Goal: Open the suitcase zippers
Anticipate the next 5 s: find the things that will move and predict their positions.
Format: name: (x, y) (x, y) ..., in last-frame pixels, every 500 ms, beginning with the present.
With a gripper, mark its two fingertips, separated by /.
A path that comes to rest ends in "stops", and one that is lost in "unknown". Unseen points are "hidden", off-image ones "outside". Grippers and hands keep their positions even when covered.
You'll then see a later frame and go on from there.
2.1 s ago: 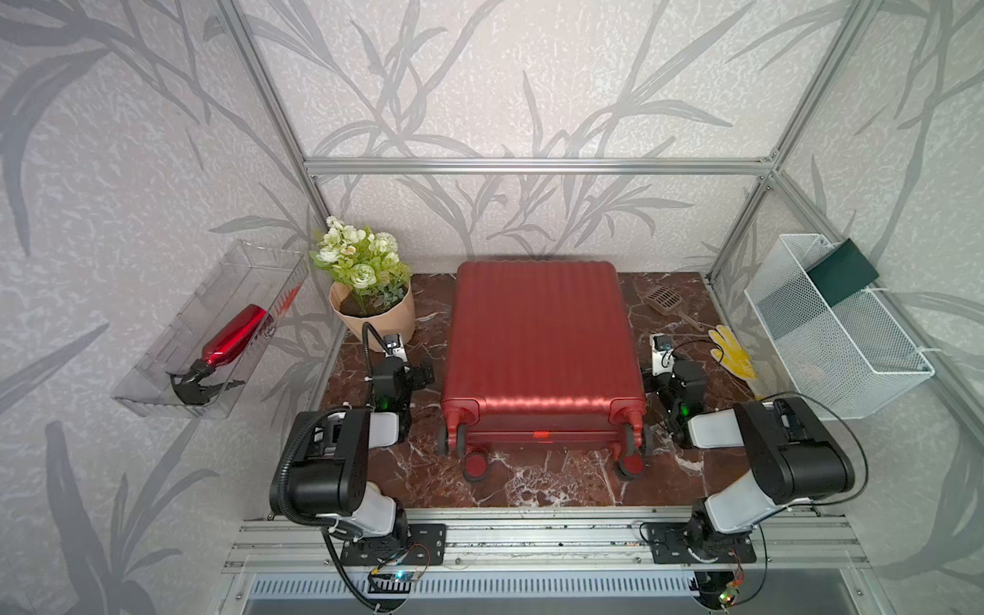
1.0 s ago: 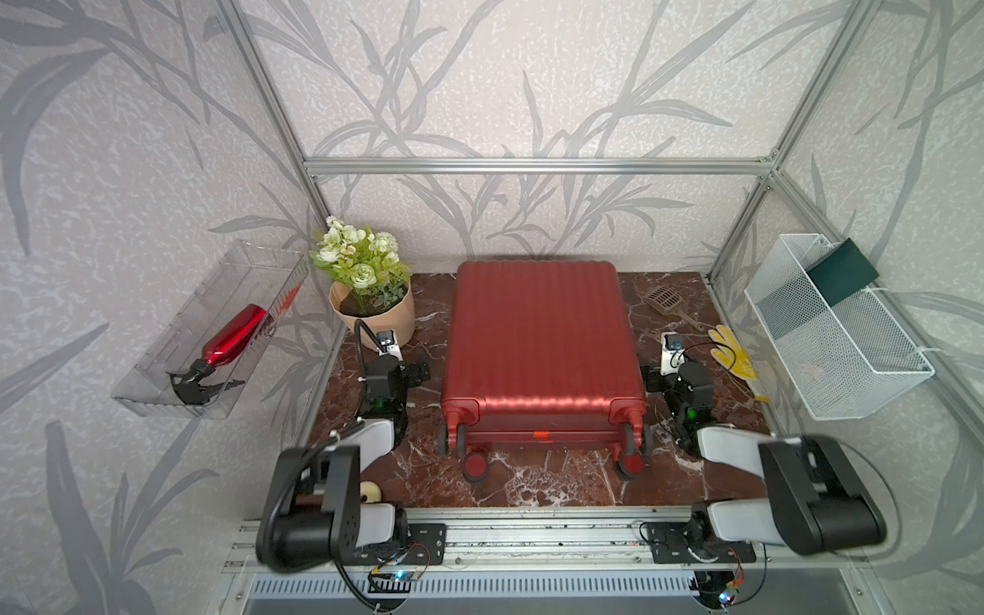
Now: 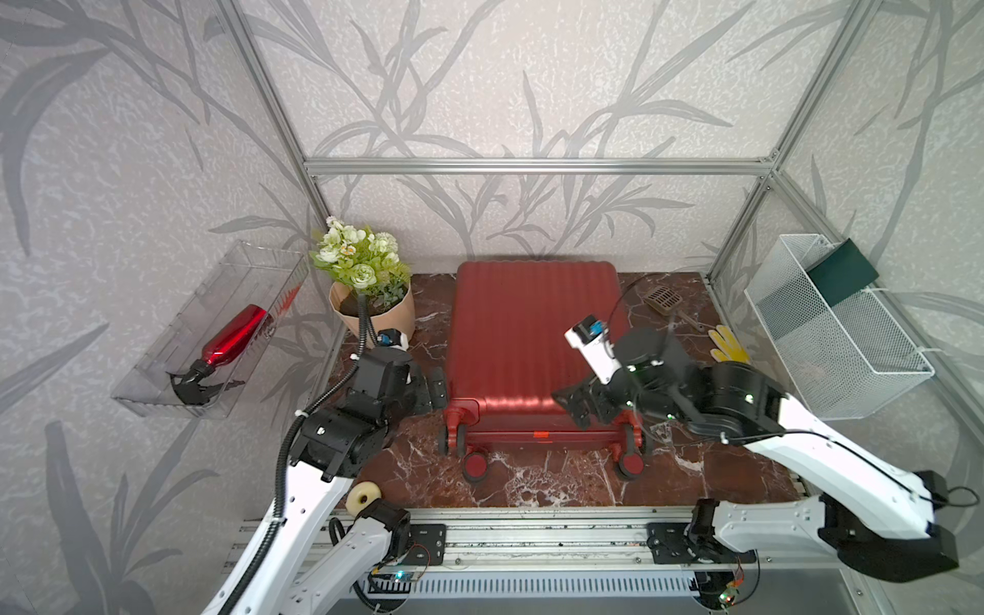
red hard-shell suitcase: (543, 355) (550, 347) (557, 340) (560, 337) (563, 335) (571, 330) stops
left gripper: (446, 371)/(435, 374) (455, 389)/(446, 389) (465, 408)/(457, 404) (476, 417)/(470, 413) (495, 413)/(491, 410) (518, 422)/(515, 419) (519, 424)/(516, 421) (517, 424)/(514, 421) (512, 429)/(509, 426) (512, 433)/(509, 429) (511, 439)/(508, 436)
right gripper: (553, 398)/(561, 391) (564, 392)/(571, 383) (574, 385)/(582, 375) (562, 366)/(570, 355) (553, 356)/(561, 346) (570, 375)/(577, 366) (579, 382)/(587, 373) (580, 393)/(588, 383) (548, 430)/(557, 416) (532, 425)/(543, 412) (528, 424)/(541, 410)

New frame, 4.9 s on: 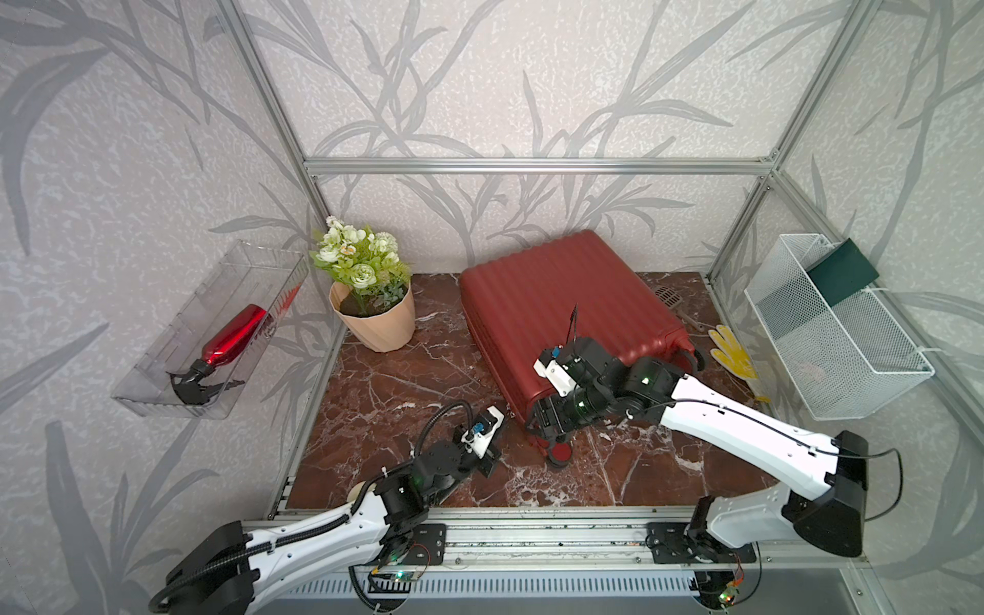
red hard-shell suitcase: (572, 331) (572, 331) (568, 331) (560, 331) (561, 331) (560, 331) (557, 332) (542, 330) (527, 327) stops
left gripper: (510, 438)/(507, 435) (512, 441)/(509, 438) (513, 448)/(510, 445) (517, 449)/(514, 446) (526, 457)/(523, 454) (523, 455)/(520, 452) (517, 457)/(514, 454) (510, 448)/(507, 445) (533, 431)/(530, 428) (562, 424)/(558, 421) (544, 399)/(538, 398)
right gripper: (529, 424)/(541, 411) (527, 423)/(540, 409) (517, 417)/(530, 403) (493, 409)/(504, 396) (555, 380)/(561, 367) (624, 340)/(627, 326) (632, 364)/(635, 351) (613, 391)/(617, 377) (591, 400)/(596, 386) (589, 403)/(593, 391) (572, 440)/(577, 433)

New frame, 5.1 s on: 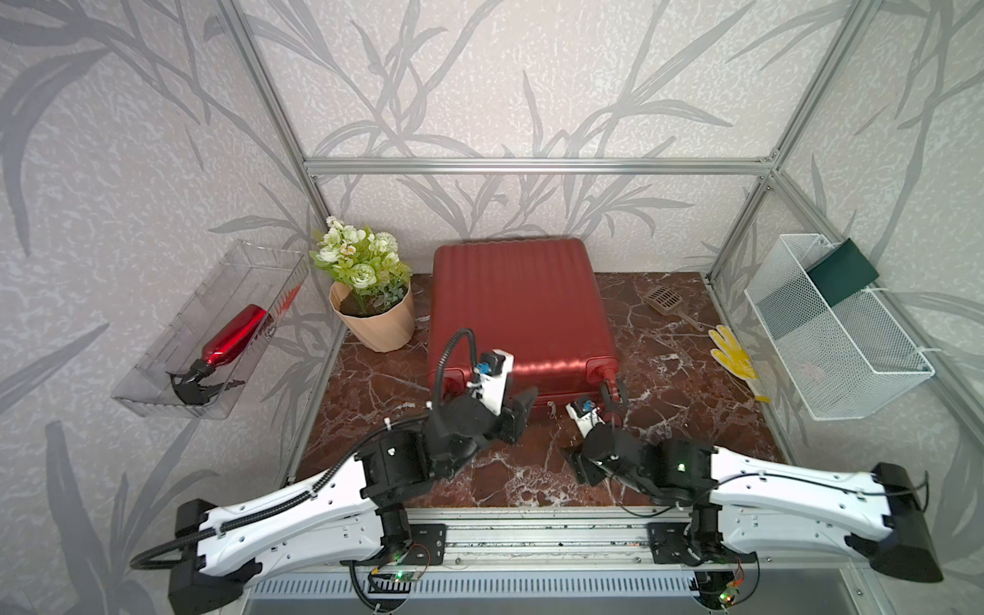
left gripper: (537, 389)/(529, 389) (504, 347)/(494, 347) (502, 341)/(492, 341) (493, 347)/(483, 346) (478, 371)/(466, 366) (470, 383)/(458, 379) (468, 380)/(456, 375) (467, 378)/(455, 374) stops
right gripper: (564, 452)/(569, 447) (541, 423)/(545, 421) (546, 419)/(549, 418) (546, 417)/(549, 415) (550, 415)/(553, 413) (551, 414)/(554, 413) (562, 415)/(565, 414) (559, 418)/(562, 416) (539, 416)/(543, 414) (546, 404)/(549, 403) (558, 411)/(562, 410)

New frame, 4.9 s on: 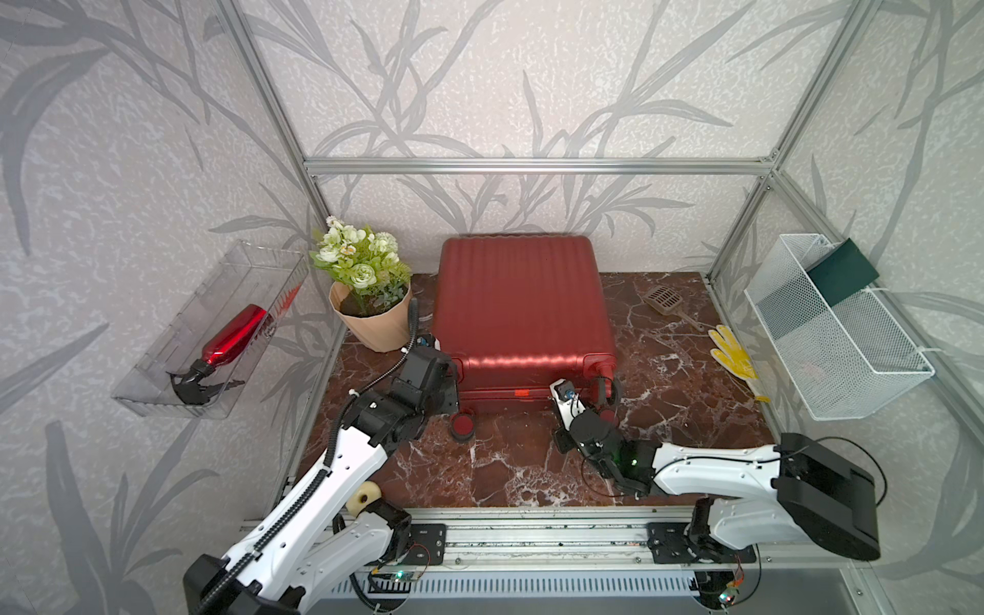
red hard-shell suitcase: (523, 320) (526, 318) (532, 314) (546, 310) (552, 307) (550, 307) (550, 307) (550, 307) (549, 310) (546, 315) (548, 323)
left gripper: (463, 374)/(450, 369) (463, 367)/(450, 363) (467, 353)/(454, 349) (479, 323)/(467, 319) (532, 338)/(521, 333) (602, 384)/(589, 378) (610, 385)/(596, 377) (610, 386)/(595, 378) (602, 390)/(586, 383) (581, 400)/(565, 395) (550, 419)/(535, 413)
right gripper: (552, 411)/(555, 409) (584, 415)/(587, 414) (603, 409)/(607, 407) (606, 410)/(609, 408) (599, 407)/(602, 406) (597, 406)/(600, 404) (600, 408)/(603, 407) (600, 408)/(603, 407) (601, 405)/(604, 404) (601, 399)/(604, 398) (623, 377)/(626, 376)

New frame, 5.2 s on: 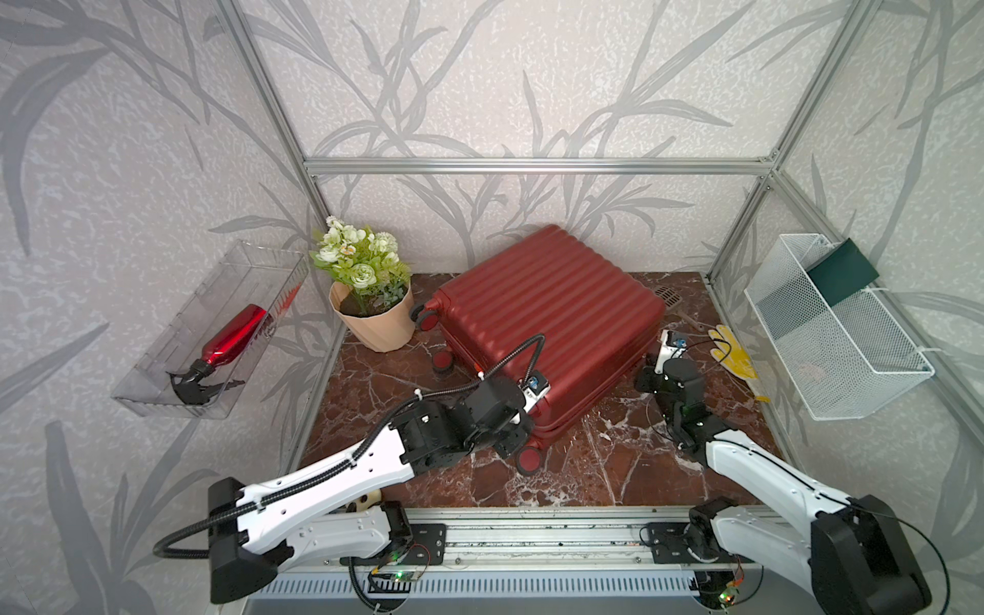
red hard-shell suitcase: (550, 327) (557, 329) (572, 322) (572, 324) (563, 332) (561, 334) (561, 334) (560, 334) (553, 335) (548, 331) (547, 324)
left gripper: (535, 429)/(521, 421) (509, 404)/(497, 397) (499, 368)/(487, 362) (506, 371)/(490, 363) (538, 391)/(528, 381) (511, 386)/(501, 375) (469, 374)/(458, 363) (467, 367)/(456, 357) (454, 349)/(443, 340) (446, 324)/(435, 316) (453, 291)/(444, 285)
right gripper: (638, 364)/(641, 363) (650, 378)/(653, 377) (637, 401)/(640, 400) (618, 409)/(621, 407) (591, 418)/(594, 416) (586, 420)/(589, 419) (586, 421)/(589, 420) (587, 422)/(590, 421) (607, 427)/(610, 425) (629, 417)/(632, 416) (623, 407)/(626, 406)

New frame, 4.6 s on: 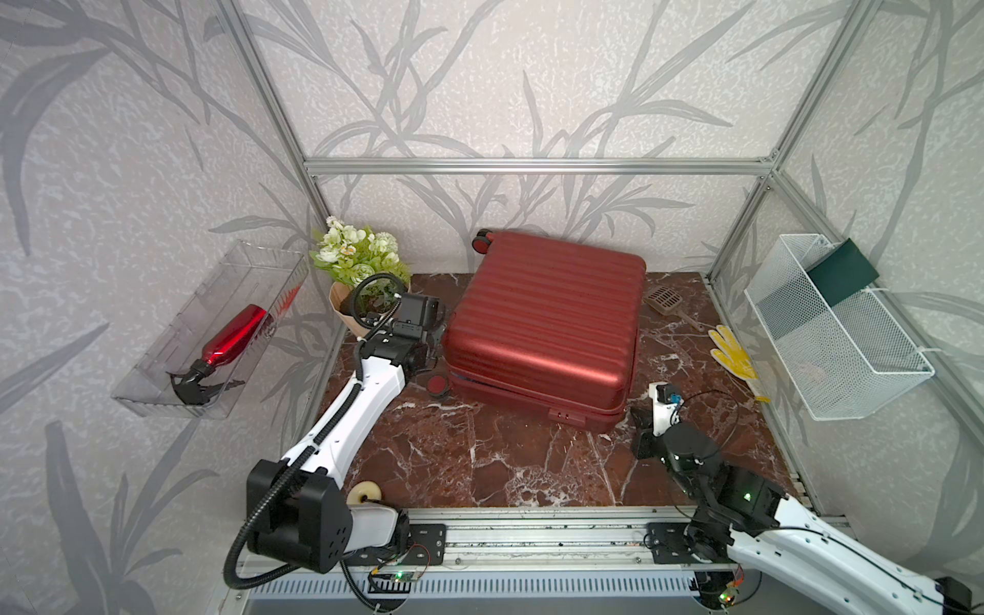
left gripper: (446, 318)/(435, 311) (455, 284)/(446, 278) (490, 361)/(482, 353) (527, 396)/(521, 388) (550, 395)/(544, 388) (555, 391)/(549, 385) (540, 387)/(534, 381) (511, 377)/(506, 371) (522, 384)/(517, 378) (545, 394)/(539, 388) (561, 405)/(555, 399)
right gripper: (632, 414)/(635, 412) (621, 406)/(624, 404) (595, 416)/(598, 414) (587, 419)/(590, 417) (595, 417)/(598, 416) (604, 418)/(607, 416) (609, 402)/(613, 401) (620, 385)/(623, 383) (618, 392)/(621, 390) (612, 405)/(615, 403) (607, 416)/(610, 414)

